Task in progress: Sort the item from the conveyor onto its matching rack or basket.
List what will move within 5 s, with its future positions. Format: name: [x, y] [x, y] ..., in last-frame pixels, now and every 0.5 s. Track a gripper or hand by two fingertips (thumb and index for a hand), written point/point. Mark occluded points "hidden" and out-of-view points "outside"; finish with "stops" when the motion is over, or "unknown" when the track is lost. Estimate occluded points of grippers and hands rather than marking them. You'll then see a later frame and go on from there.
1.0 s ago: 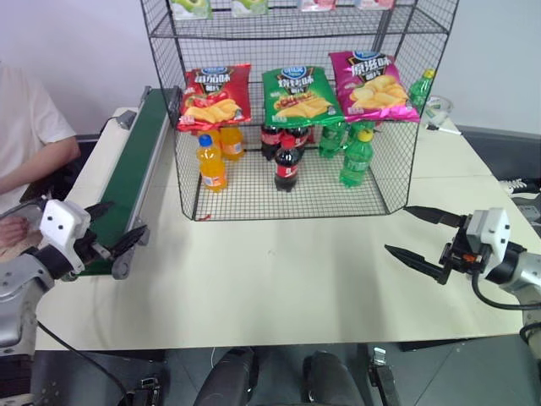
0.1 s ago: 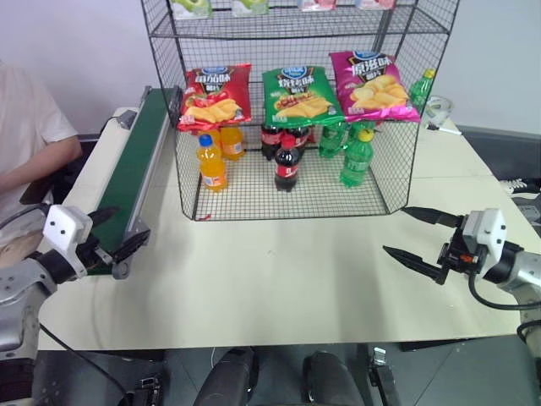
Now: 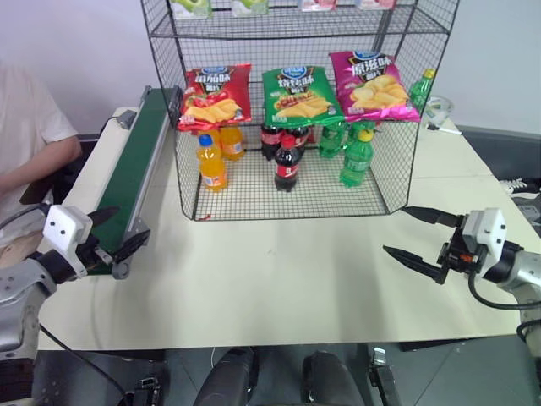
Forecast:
red chip bag: [216, 97] [214, 92] [214, 83] [189, 90] [164, 97] [149, 110] [142, 126] [134, 142] [126, 162] [116, 186] [105, 214]
left gripper: [120, 207]/[150, 229] [120, 210]/[150, 232] [121, 213]/[152, 234] [117, 211]/[149, 233] [113, 210]/[145, 231] [105, 217]/[138, 239] [94, 230]/[127, 257] [83, 243]/[117, 274] [64, 259]/[96, 290] [49, 261]/[80, 288] [57, 258]/[87, 284]
right gripper: [401, 209]/[382, 246] [399, 209]/[381, 246] [397, 209]/[379, 245] [392, 208]/[374, 245] [387, 208]/[370, 244] [373, 211]/[358, 249] [343, 221]/[334, 261] [314, 230]/[311, 273] [303, 234]/[303, 277] [305, 232]/[304, 275] [307, 229]/[305, 271]
hand on the right: outside outside [191, 91]/[195, 82] [175, 102]/[183, 95] [159, 112]/[170, 108] [135, 113]/[149, 107] outside outside outside outside outside

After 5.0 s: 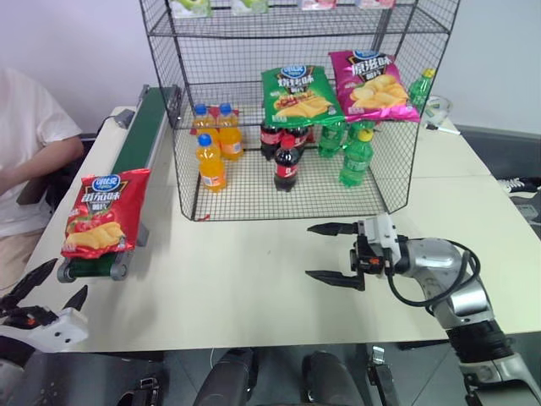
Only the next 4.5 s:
red chip bag: [105, 214] [93, 245] [84, 256] [103, 220] [161, 149] [198, 109] [208, 103] [217, 96] [211, 92] [218, 95]
left gripper: [57, 258]/[87, 284] [64, 254]/[90, 281] [72, 252]/[87, 273] [100, 224]/[105, 232] [157, 147]/[160, 155] [194, 101]/[197, 109] [207, 94]/[211, 102] [221, 88]/[224, 95] [211, 85]/[216, 94] [199, 83]/[224, 112]
right gripper: [307, 229]/[305, 271] [310, 228]/[307, 270] [309, 229]/[306, 270] [318, 213]/[308, 252] [341, 174]/[315, 207] [350, 158]/[317, 189] [346, 158]/[313, 189] [343, 158]/[310, 189] stops

